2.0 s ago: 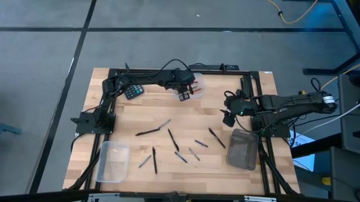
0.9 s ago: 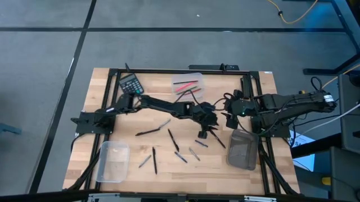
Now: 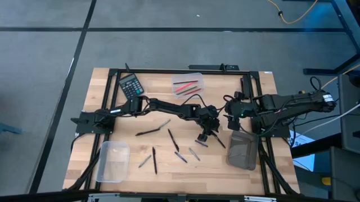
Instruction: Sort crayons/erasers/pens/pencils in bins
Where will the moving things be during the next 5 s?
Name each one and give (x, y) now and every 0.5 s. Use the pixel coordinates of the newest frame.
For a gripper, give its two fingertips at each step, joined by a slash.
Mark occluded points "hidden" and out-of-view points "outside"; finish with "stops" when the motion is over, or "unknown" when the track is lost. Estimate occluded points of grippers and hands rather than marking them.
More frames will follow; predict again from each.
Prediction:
black pen: (217, 138) (217, 138) (218, 137) (202, 137) (187, 138) hidden hidden hidden hidden hidden hidden
robot's left gripper: (217, 135)/(215, 137) (215, 135)/(214, 138) (213, 133)/(212, 135) (212, 129)/(212, 130) (185, 120)/(185, 121) (161, 142)/(161, 142) (143, 167)/(144, 168) (135, 174)/(136, 175) (122, 180)/(123, 181) (112, 172)/(113, 172) (108, 164)/(111, 165)
robot's right gripper: (224, 115)/(226, 106) (223, 116)/(225, 107) (223, 114)/(225, 105) (223, 106)/(227, 98) (228, 99)/(233, 91) (223, 101)/(228, 93) (223, 103)/(227, 94) (217, 102)/(221, 93) (214, 105)/(217, 96) (209, 108)/(211, 99) (210, 108)/(212, 99)

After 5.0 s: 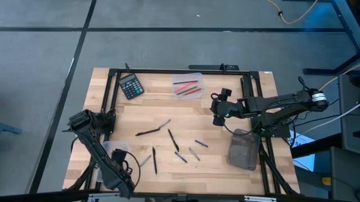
black pen: (147, 132) (147, 132) hidden (147, 132) (147, 132) (147, 132) (147, 132) (147, 133) (147, 134) (142, 138) (128, 149)
robot's left gripper: (108, 164)/(111, 165) (127, 152)/(131, 154) (150, 124)/(153, 126) (166, 102)/(169, 104) (171, 101)/(173, 104) (170, 109)/(172, 111) (153, 128)/(155, 131) (148, 130)/(150, 133) (147, 133)/(149, 134) (145, 133)/(145, 134) (122, 160)/(122, 160)
robot's right gripper: (210, 108)/(212, 99) (210, 108)/(213, 99) (211, 123)/(212, 114) (213, 122)/(214, 113) stops

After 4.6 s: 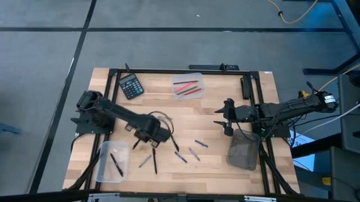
black pen: (141, 139) (125, 152) (113, 162) (113, 164) (114, 165) (115, 167) (115, 167) (115, 167) (115, 167) hidden hidden
robot's left gripper: (142, 138)/(142, 138) (117, 163)/(118, 163) (115, 156)/(118, 157) (122, 154)/(127, 156) (142, 152)/(147, 153) (151, 153)/(155, 155) (153, 155)/(157, 157) (154, 155)/(157, 157) (156, 150)/(157, 151) (140, 153)/(141, 154) (115, 159)/(116, 159)

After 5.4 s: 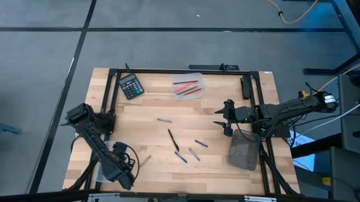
blue crayon: (181, 157) (181, 157) (181, 157) (181, 157) (181, 157) (180, 162) (180, 167) (179, 174) (179, 181) (179, 184) (179, 188)
robot's left gripper: (113, 157)/(115, 157) (121, 155)/(124, 156) (154, 128)/(156, 130) (178, 137)/(181, 138) (174, 139)/(176, 140) (170, 138)/(173, 139) (169, 138)/(170, 139) (150, 140)/(151, 141) (115, 161)/(116, 161) (114, 160)/(116, 161) (116, 159)/(121, 161)

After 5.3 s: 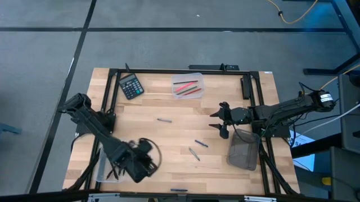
gray crayon: hidden (145, 162) hidden hidden hidden hidden hidden hidden (193, 138) (192, 140) (195, 139)
robot's left gripper: (148, 157)/(151, 160) (172, 157)/(174, 161) (149, 161)/(152, 165) (144, 158)/(146, 162) (144, 159)/(146, 161) (150, 157)/(150, 157) (160, 141)/(161, 142) (173, 134)/(174, 134) (191, 139)/(192, 139) (194, 140)/(194, 140) (197, 138)/(197, 139)
robot's right gripper: (209, 125)/(210, 117) (209, 126)/(210, 117) (209, 126)/(210, 117) (209, 126)/(210, 117) (209, 126)/(210, 117) (208, 125)/(209, 117) (204, 126)/(205, 117) (197, 137)/(196, 129) (201, 147)/(196, 138) (199, 144)/(196, 134) (199, 144)/(197, 136)

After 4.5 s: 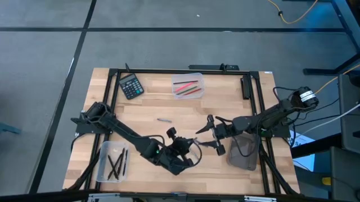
gray crayon: (192, 140) (195, 139) (196, 140) (205, 139) hidden hidden hidden hidden hidden hidden hidden
indigo crayon: (201, 144) (201, 144) (201, 144) (201, 144) (201, 144) (201, 144) (201, 144) (201, 143) (206, 140) (210, 138) (213, 138)
robot's left gripper: (194, 140)/(194, 140) (197, 138)/(197, 139) (198, 140)/(198, 141) (196, 141)/(198, 146) (198, 136)/(199, 140) (206, 143)/(205, 147) (204, 143)/(203, 147) (200, 142)/(199, 142) (205, 136)/(205, 136) (211, 138)/(211, 138) (213, 139)/(213, 140)
robot's right gripper: (199, 144)/(196, 134) (199, 144)/(197, 136) (198, 140)/(197, 139) (201, 138)/(201, 137) (227, 141)/(227, 140) (235, 142)/(235, 140) (232, 144)/(234, 138) (232, 143)/(233, 137) (223, 136)/(225, 129) (218, 140)/(218, 133) (215, 143)/(215, 136)

